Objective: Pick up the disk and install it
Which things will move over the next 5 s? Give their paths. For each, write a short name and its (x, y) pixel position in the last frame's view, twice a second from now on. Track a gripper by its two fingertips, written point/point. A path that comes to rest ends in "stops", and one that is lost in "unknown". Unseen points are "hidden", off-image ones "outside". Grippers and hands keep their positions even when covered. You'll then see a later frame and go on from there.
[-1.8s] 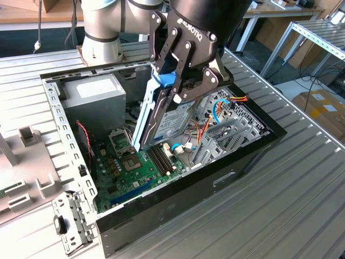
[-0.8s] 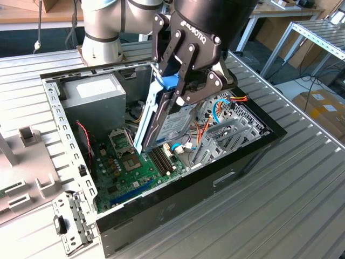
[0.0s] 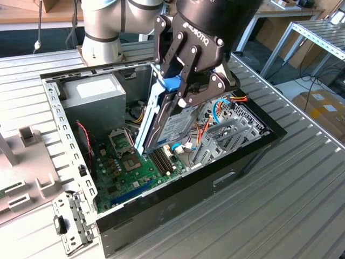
hard disk in blue caddy: (173, 112) (174, 113) (175, 114) (176, 115) (178, 117) (179, 119) (181, 120) (183, 120) (186, 121) (189, 121) (191, 121)
gripper: (165, 101)/(176, 114) (166, 102)/(177, 115) (168, 103)/(178, 116) (169, 104)/(179, 117) (170, 105)/(181, 118) (172, 106)/(182, 120) (173, 108)/(184, 122) (175, 109)/(186, 123) (177, 111)/(188, 124) (180, 111)/(191, 125) (184, 110)/(194, 123)

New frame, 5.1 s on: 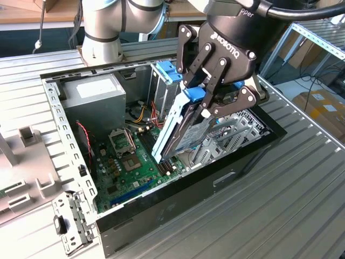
hard disk in blue caddy: (192, 121) (199, 116) (206, 113) (212, 110) (217, 109) (221, 109) (225, 108) (229, 108) (232, 108) (235, 107) (238, 106)
gripper: (185, 109)/(196, 123) (193, 105)/(204, 118) (199, 99)/(210, 112) (206, 97)/(216, 110) (211, 96)/(221, 109) (215, 96)/(226, 108) (220, 95)/(231, 108) (225, 94)/(236, 107) (228, 94)/(239, 106) (231, 93)/(241, 106) (233, 93)/(243, 105)

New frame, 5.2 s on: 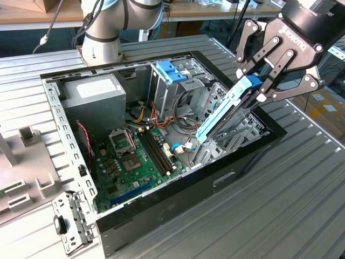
hard disk in blue caddy: (239, 106) (242, 106) (245, 107) (248, 107) (251, 107) (256, 104) (260, 102) (263, 101) (266, 99) (268, 98) (271, 97)
gripper: (234, 93)/(244, 105) (243, 91)/(253, 102) (243, 91)/(254, 102) (247, 95)/(258, 107) (250, 93)/(261, 104) (256, 89)/(267, 100) (260, 87)/(272, 98) (264, 85)/(276, 95) (269, 82)/(280, 93) (273, 80)/(284, 91) (274, 79)/(286, 90)

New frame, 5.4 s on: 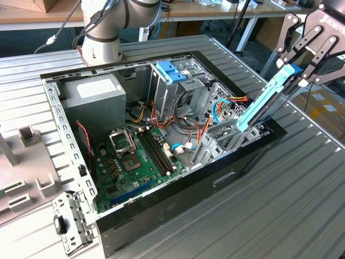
hard disk in blue caddy: (273, 96) (274, 96) (275, 96) (275, 96) (274, 96) (272, 96) (270, 97) (268, 97) (267, 98) (266, 98) (264, 99)
gripper: (275, 79)/(287, 89) (278, 79)/(289, 89) (278, 79)/(289, 89) (278, 79)/(290, 89) (278, 79)/(289, 89) (276, 80)/(287, 90) (273, 81)/(284, 91) (271, 81)/(282, 92) (270, 82)/(281, 92) stops

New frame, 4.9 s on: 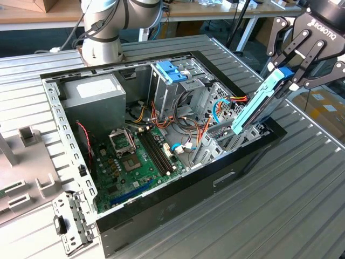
hard disk in blue caddy: (265, 99) (261, 100) (258, 100) (255, 100) (252, 100) (250, 100) (248, 100) (246, 101) (245, 101) stops
gripper: (268, 83)/(279, 93) (263, 84)/(274, 95) (260, 85)/(271, 96) (257, 84)/(268, 95) (254, 85)/(265, 96) (251, 85)/(262, 96) (249, 85)/(260, 96) (248, 86)/(259, 96) (247, 87)/(258, 97) (246, 88)/(256, 99) (244, 88)/(254, 98)

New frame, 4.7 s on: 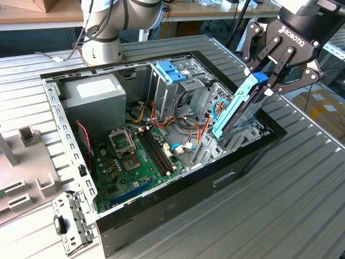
hard disk in blue caddy: (244, 103) (242, 102) (240, 102) (238, 102) (238, 103) (238, 104) (239, 106) (238, 107) (237, 109) (236, 110) (236, 111)
gripper: (245, 88)/(256, 99) (243, 88)/(254, 98) (242, 88)/(252, 98) (240, 88)/(250, 98) (239, 89)/(249, 99) (240, 90)/(250, 100) (241, 91)/(251, 102) (240, 93)/(250, 103) (239, 95)/(249, 105) (238, 96)/(248, 107) (237, 98)/(247, 108)

